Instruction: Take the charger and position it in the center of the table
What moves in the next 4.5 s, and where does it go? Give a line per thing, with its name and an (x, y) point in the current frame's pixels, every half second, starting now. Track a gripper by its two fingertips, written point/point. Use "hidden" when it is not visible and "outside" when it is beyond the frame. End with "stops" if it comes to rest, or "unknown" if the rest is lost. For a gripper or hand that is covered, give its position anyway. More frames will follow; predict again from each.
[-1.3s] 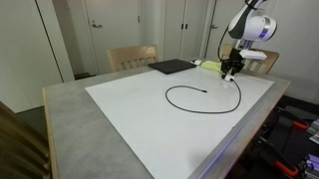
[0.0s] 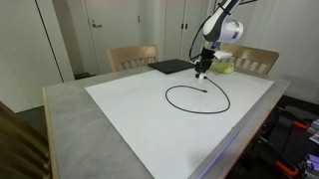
white charger with black cable: (202, 76) (191, 75) (176, 74) (166, 74) (162, 75) (160, 78) (157, 80) (153, 82) stops
gripper: (202, 76)/(198, 78) (195, 75)/(192, 77) (172, 74)/(170, 76) (168, 74)/(167, 77) (156, 75)/(157, 77) (156, 79)/(158, 81) (149, 83)/(154, 87) (150, 84)/(155, 88) (147, 83)/(152, 88) (150, 72)/(154, 80)

